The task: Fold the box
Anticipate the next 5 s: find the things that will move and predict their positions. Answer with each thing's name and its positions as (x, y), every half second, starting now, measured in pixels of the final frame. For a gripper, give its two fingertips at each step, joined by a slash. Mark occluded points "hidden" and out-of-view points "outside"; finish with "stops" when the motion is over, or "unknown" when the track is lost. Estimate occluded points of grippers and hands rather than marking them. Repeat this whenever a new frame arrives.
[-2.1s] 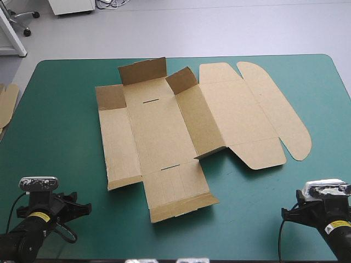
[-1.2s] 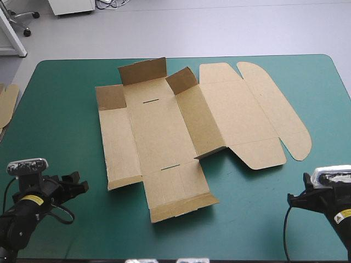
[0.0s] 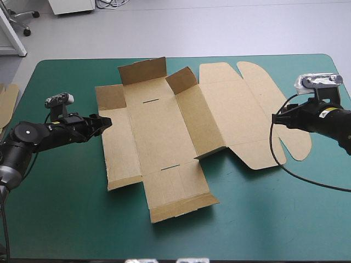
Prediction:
brown cardboard box: (195, 129) (195, 129) (195, 129) (195, 129) (196, 129) (196, 129) (198, 129) (198, 130) (185, 147) (171, 166) (156, 168)
left gripper: (98, 116)/(102, 133) (101, 138)/(105, 150) (108, 159)/(108, 164) (117, 159)/(111, 164) (121, 152)/(115, 157) (122, 148)/(119, 151) (125, 143)/(124, 146) (120, 130)/(119, 132) (114, 119)/(113, 119) (109, 108)/(108, 106) (115, 95)/(115, 91)
right gripper: (285, 123)/(289, 106) (280, 119)/(285, 102) (280, 118)/(285, 101) (280, 118)/(285, 101) (280, 119)/(284, 102) stops

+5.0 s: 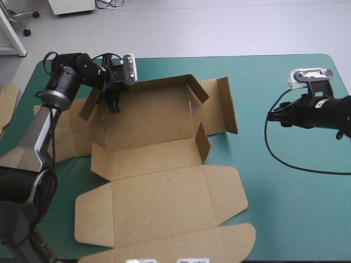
brown cardboard box: (155, 169) (168, 165) (172, 171) (172, 172) (176, 173) (181, 175) (183, 176) (183, 176) (182, 176) stops
left gripper: (112, 96)/(113, 92) (142, 88)/(142, 84) (152, 98)/(152, 94) (152, 99)/(152, 95) (156, 101)/(156, 97) (162, 103)/(162, 99) (164, 104)/(164, 100) (165, 104)/(165, 100) (166, 102)/(166, 99) (167, 101)/(167, 97) (170, 102)/(171, 98)
right gripper: (278, 120)/(282, 104) (281, 117)/(286, 102) (286, 103)/(292, 87) (282, 85)/(288, 70) (275, 79)/(280, 66) (265, 79)/(270, 69) (259, 85)/(263, 77) (254, 97)/(257, 91) (253, 105)/(256, 99) (252, 112)/(254, 107) (244, 122)/(246, 117)

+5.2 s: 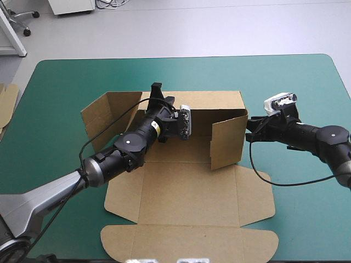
brown cardboard box: (180, 176) (180, 176) (180, 176) (181, 176) (182, 176) (184, 176) (185, 176) (185, 175) (190, 175) (194, 179) (195, 181)
left gripper: (171, 102)/(172, 98) (171, 102)/(172, 98) (171, 102)/(172, 98) (171, 102)/(172, 98) (172, 102)/(172, 98) (174, 103)/(174, 99) (174, 103)/(175, 99) (175, 101)/(175, 97) (176, 109)/(179, 96) (191, 116)/(195, 99) (201, 112)/(201, 95)
right gripper: (242, 126)/(243, 121) (243, 127)/(251, 121) (241, 131)/(249, 126) (239, 134)/(252, 127) (236, 132)/(250, 132) (227, 128)/(243, 130) (226, 124)/(241, 125) (234, 119)/(244, 121) (240, 116)/(246, 118) (237, 117)/(242, 119) (234, 118)/(240, 119)

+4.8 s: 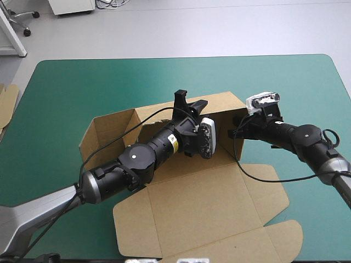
brown cardboard box: (195, 181) (196, 180) (195, 179) (199, 175) (204, 171) (209, 167) (211, 168) (208, 165) (208, 161) stops
left gripper: (203, 119)/(206, 102) (199, 102)/(195, 86) (129, 57)/(117, 45) (88, 63)/(79, 52) (61, 85)/(58, 76) (36, 106)/(37, 99) (38, 109)/(40, 102) (39, 110)/(41, 103) (40, 110)/(41, 103) (42, 114)/(44, 107) (46, 119)/(48, 113)
right gripper: (234, 119)/(239, 120) (235, 118)/(240, 119) (237, 118)/(242, 119) (239, 111)/(245, 112) (242, 103)/(247, 104) (245, 95)/(250, 96) (245, 101)/(249, 101) (242, 100)/(247, 99) (235, 98)/(247, 96) (240, 97)/(252, 95) (237, 110)/(252, 107)

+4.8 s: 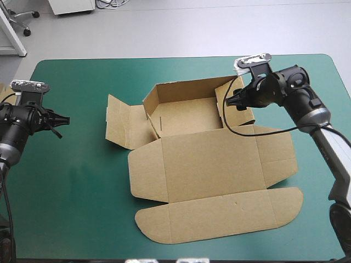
brown cardboard box: (208, 161) (208, 161) (208, 160) (210, 159) (218, 143) (215, 121) (207, 117) (204, 119) (212, 118) (218, 117) (220, 116)
left gripper: (46, 120)/(48, 113) (47, 118)/(49, 112) (47, 118)/(49, 112) (47, 118)/(49, 112) (51, 114)/(53, 109) (57, 109)/(57, 105) (80, 101)/(79, 97) (110, 92)/(109, 89) (133, 79)/(132, 76) (148, 68)/(147, 65) (155, 63)/(155, 59)
right gripper: (239, 109)/(252, 106) (235, 111)/(251, 108) (237, 111)/(250, 108) (242, 110)/(250, 108) (256, 97)/(260, 96) (266, 77)/(270, 76) (266, 71)/(269, 70) stops

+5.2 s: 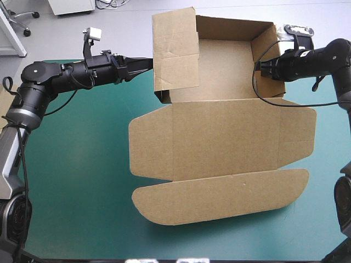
brown cardboard box: (220, 116) (216, 120) (216, 121) (216, 121) (215, 121) (213, 121) (210, 122) (198, 128) (197, 133) (201, 135) (202, 136)
left gripper: (155, 64)/(155, 60) (155, 71)/(154, 67) (161, 71)/(161, 68) (163, 67)/(163, 63) (165, 66)/(161, 60) (140, 58)/(128, 50) (65, 48)/(59, 41) (82, 81)/(79, 77) (118, 90)/(117, 86) (143, 81)/(142, 78) (148, 82)/(147, 78)
right gripper: (267, 71)/(270, 70) (259, 78)/(263, 77) (258, 80)/(262, 79) (258, 80)/(262, 79) (258, 81)/(262, 79) (258, 81)/(262, 79) (258, 81)/(262, 79) (245, 84)/(249, 83) (237, 88)/(241, 87) stops

